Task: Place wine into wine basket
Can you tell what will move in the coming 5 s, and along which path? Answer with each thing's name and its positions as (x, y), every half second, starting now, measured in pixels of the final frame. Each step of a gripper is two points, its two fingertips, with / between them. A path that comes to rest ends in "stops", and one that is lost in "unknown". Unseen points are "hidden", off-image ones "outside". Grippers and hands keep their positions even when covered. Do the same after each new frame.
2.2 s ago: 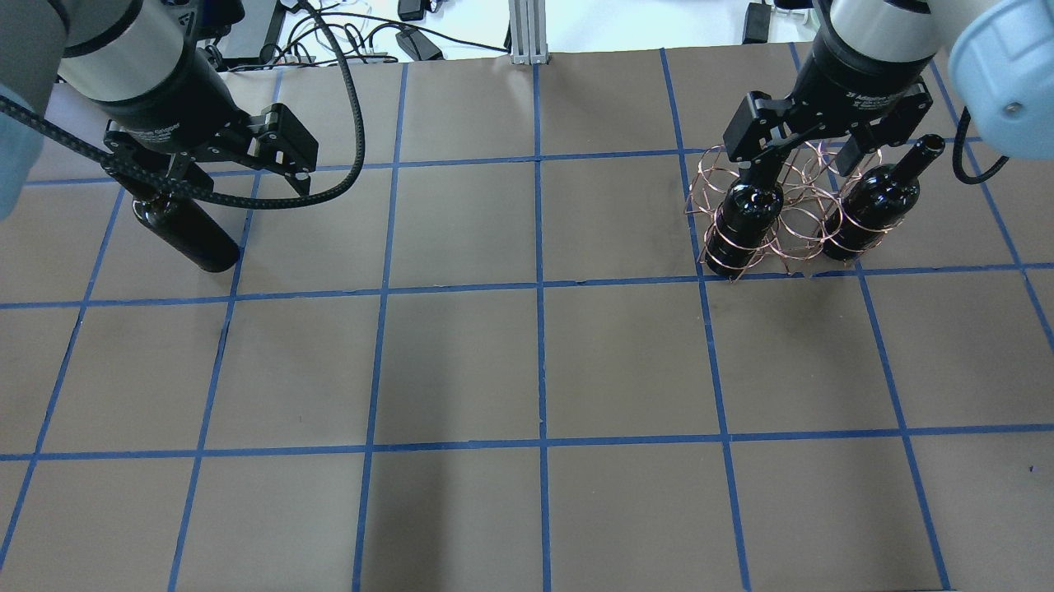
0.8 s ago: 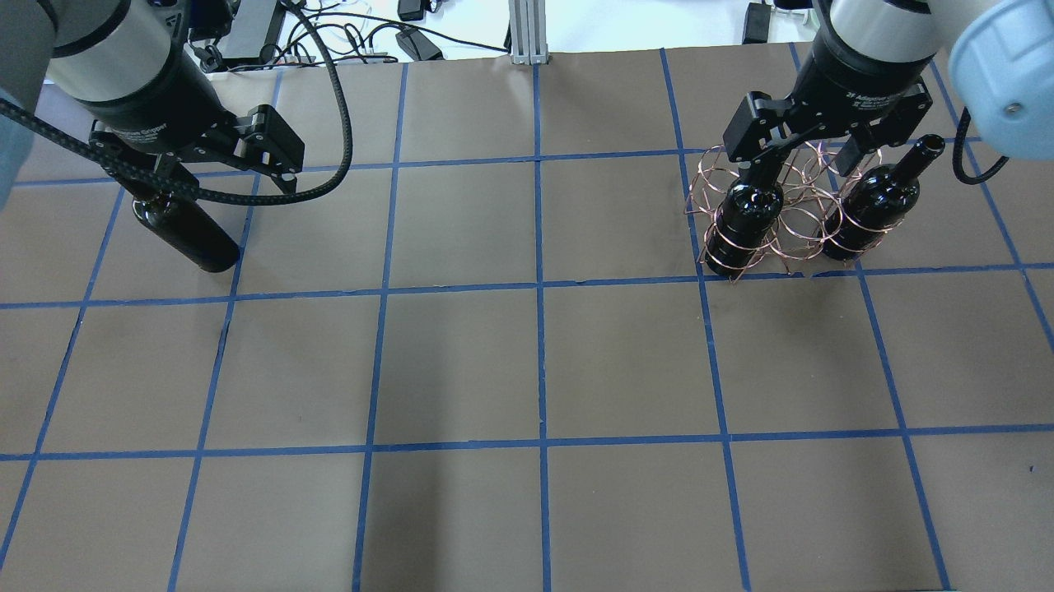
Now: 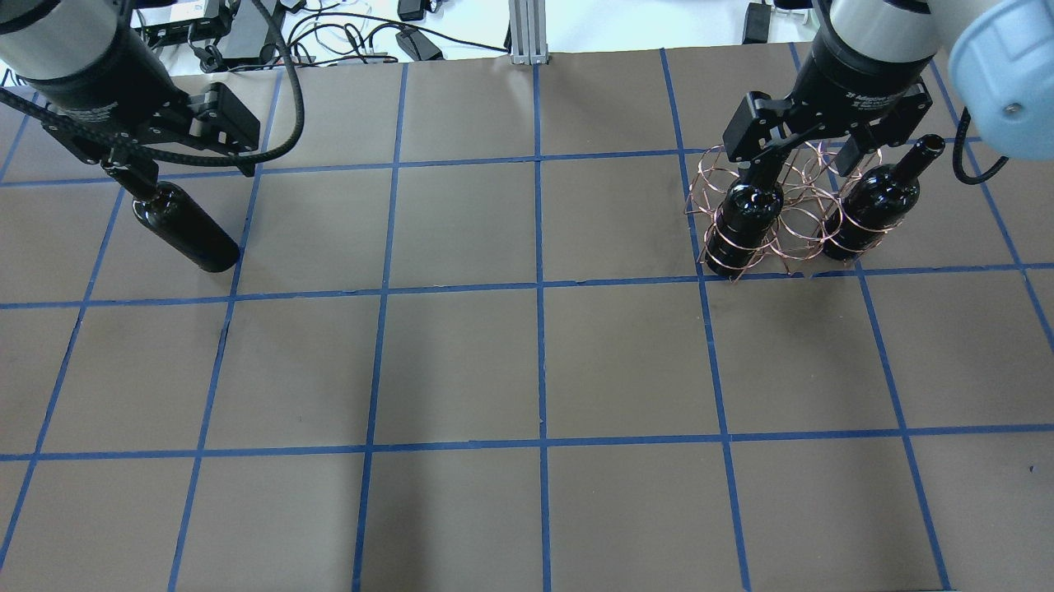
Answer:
dark wine bottle: (181, 222) (181, 222) (181, 222) (181, 222) (181, 222) (181, 222) (181, 222) (182, 222) (184, 214) (210, 200) (280, 207)
robot's left gripper: (159, 176)/(249, 169) (62, 126)/(145, 124) (49, 110)/(123, 105) (72, 126)/(140, 120) (102, 153)/(154, 148) (110, 163)/(155, 158) (112, 173)/(150, 170) (120, 180)/(149, 177) (124, 180)/(146, 178) (143, 152)/(167, 150) (244, 170)/(271, 167)

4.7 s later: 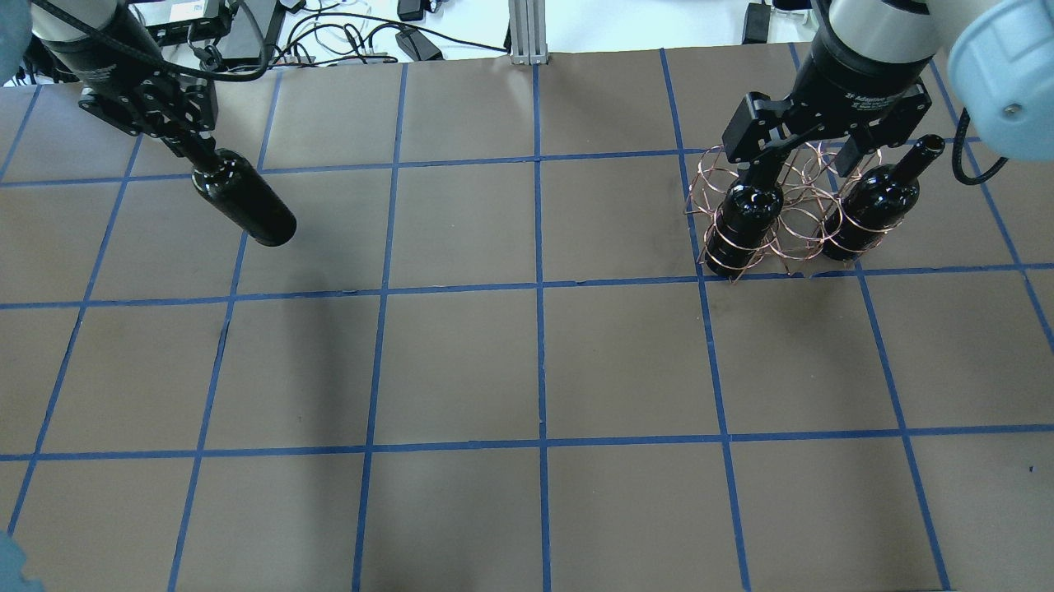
dark wine bottle: (240, 194) (314, 219) (450, 289) (496, 350) (502, 365) (506, 375) stops
robot's left gripper: (185, 150)/(210, 148) (305, 193)/(332, 190) (421, 260)/(448, 257) (473, 326)/(501, 325) (483, 347)/(511, 347) (482, 350)/(512, 350) (443, 314)/(521, 310) (293, 181)/(379, 164) (129, 150)/(217, 131) (88, 169)/(182, 151) (86, 173)/(181, 158)
robot's right gripper: (748, 178)/(838, 171) (748, 178)/(838, 171) (748, 179)/(838, 172) (748, 179)/(838, 171) (748, 179)/(838, 171) (748, 178)/(839, 171) (748, 169)/(839, 162) (747, 159)/(838, 152) (690, 164)/(780, 164) (528, 239)/(620, 240) (453, 293)/(539, 298)

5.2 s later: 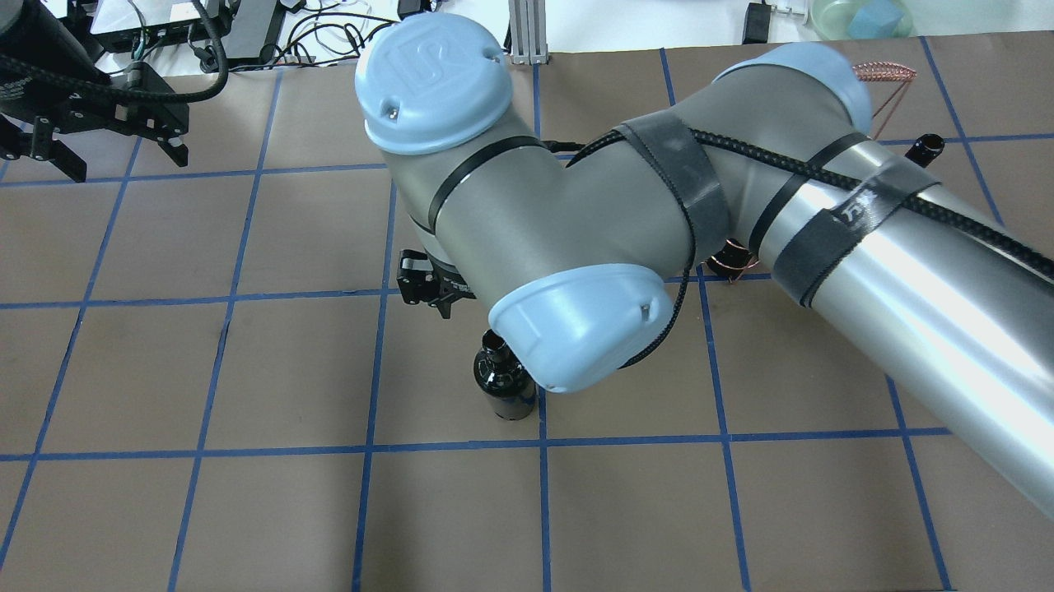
dark wine bottle: (506, 375) (506, 375) (506, 375) (506, 375) (506, 375) (504, 376) (500, 378) (505, 360) (641, 301) (816, 229) (879, 188)
robot's left gripper: (87, 173)/(182, 159) (88, 174)/(182, 160) (92, 174)/(185, 159) (94, 174)/(187, 160) (99, 175)/(192, 161) (113, 181)/(204, 164) (123, 183)/(214, 163) (129, 182)/(221, 164) (151, 184)/(242, 164) (193, 185)/(284, 163) (202, 195)/(294, 174)
robot's right gripper: (454, 305)/(538, 309) (466, 339)/(544, 341) (462, 349)/(538, 351) (463, 344)/(524, 342) (466, 346)/(526, 344) (476, 347)/(519, 346) (485, 349)/(513, 348) (486, 333)/(514, 333) (609, 254)/(641, 253) (836, 177)/(872, 172) (903, 134)/(937, 126)

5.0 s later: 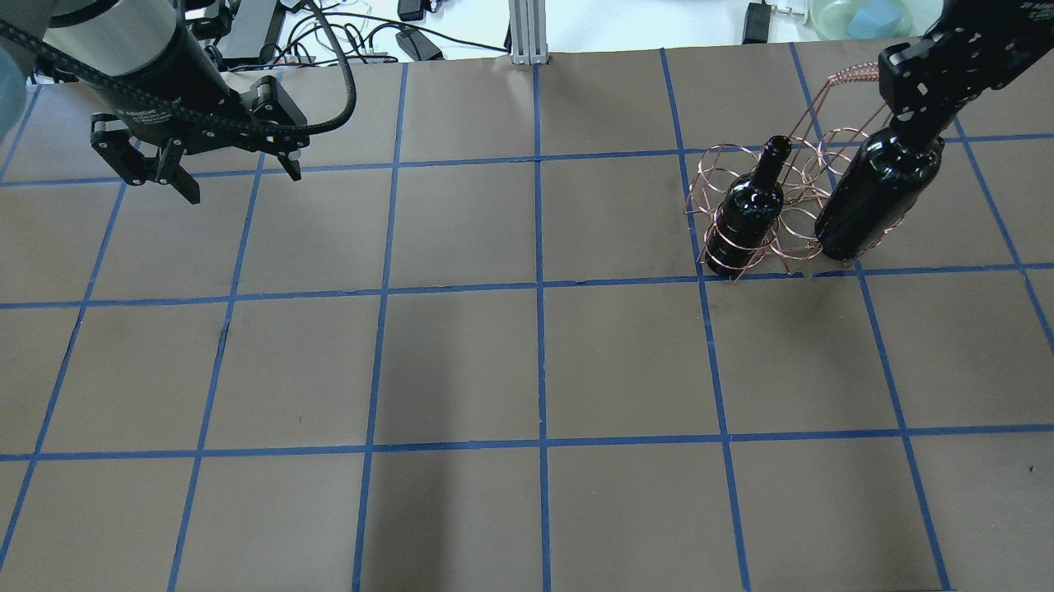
dark wine bottle: (879, 187) (860, 159) (846, 153) (837, 161) (833, 171) (827, 182) (818, 197) (814, 204) stops
robot's left gripper: (202, 195)/(294, 174) (210, 201)/(302, 182) (221, 208)/(313, 195) (218, 205)/(311, 196) (214, 203)/(307, 193) (213, 203)/(307, 195) (210, 205)/(304, 200) (210, 207)/(304, 204) (223, 211)/(315, 208) (212, 208)/(304, 208) (208, 209)/(300, 209)
robot's right gripper: (903, 133)/(936, 125) (886, 105)/(917, 97) (870, 103)/(900, 96) (861, 112)/(889, 105) (856, 118)/(884, 112) (845, 131)/(872, 124) (835, 143)/(860, 137) (832, 156)/(857, 150) (833, 159)/(857, 153) (819, 142)/(885, 126) (777, 126)/(861, 107)

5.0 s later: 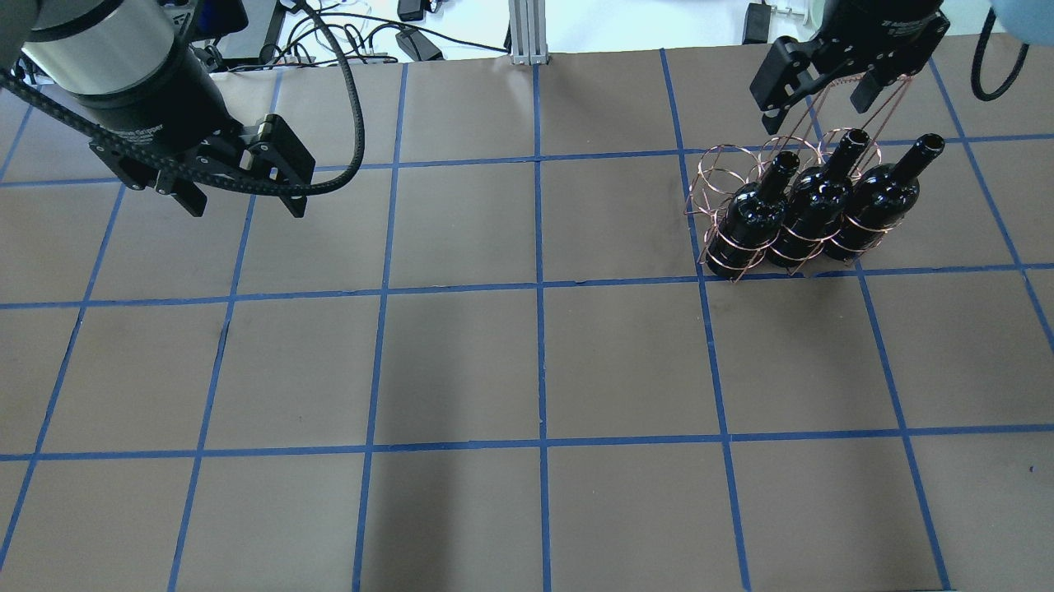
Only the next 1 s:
robot's right gripper: (774, 127)/(859, 108) (679, 158)/(772, 150) (675, 162)/(767, 154)

